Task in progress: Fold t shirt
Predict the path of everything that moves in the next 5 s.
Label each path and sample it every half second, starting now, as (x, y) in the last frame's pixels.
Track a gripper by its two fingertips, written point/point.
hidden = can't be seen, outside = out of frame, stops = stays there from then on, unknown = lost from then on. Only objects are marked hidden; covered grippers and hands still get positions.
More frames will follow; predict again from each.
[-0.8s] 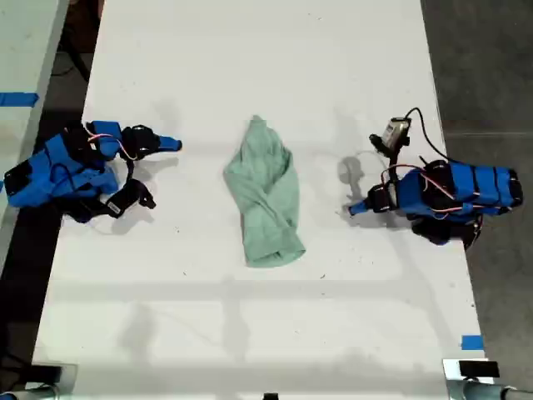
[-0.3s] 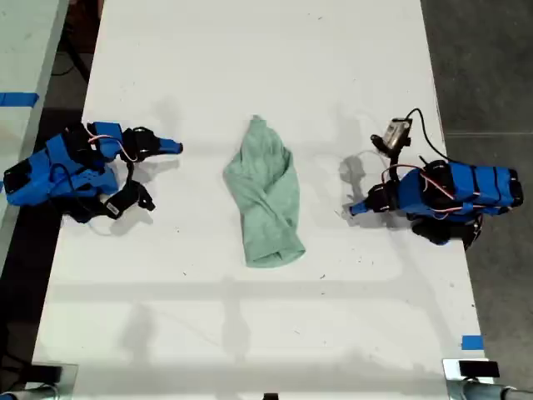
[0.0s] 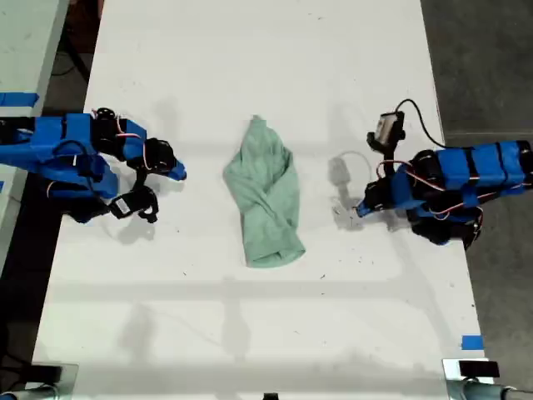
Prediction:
green t-shirt: (265, 194) (265, 194) (265, 194) (264, 194) (262, 205) (261, 192) (261, 175) (262, 171) stops
robot's left gripper: (189, 172)/(189, 172) (248, 214)/(248, 214) (257, 255)/(275, 259) (257, 263)/(260, 264) (244, 283)/(244, 283) (249, 212)/(249, 212) (249, 129)/(255, 129) (208, 62)/(213, 61) (156, 125)/(156, 125) (186, 186)/(187, 186) (182, 205)/(182, 205)
robot's right gripper: (363, 213)/(362, 213) (315, 231)/(314, 231) (309, 237)/(292, 242) (301, 242)/(294, 244) (284, 272)/(283, 272) (266, 226)/(265, 226) (293, 162)/(288, 163) (323, 134)/(299, 133) (368, 198)/(368, 198) (359, 222)/(358, 223) (359, 227)/(359, 229)

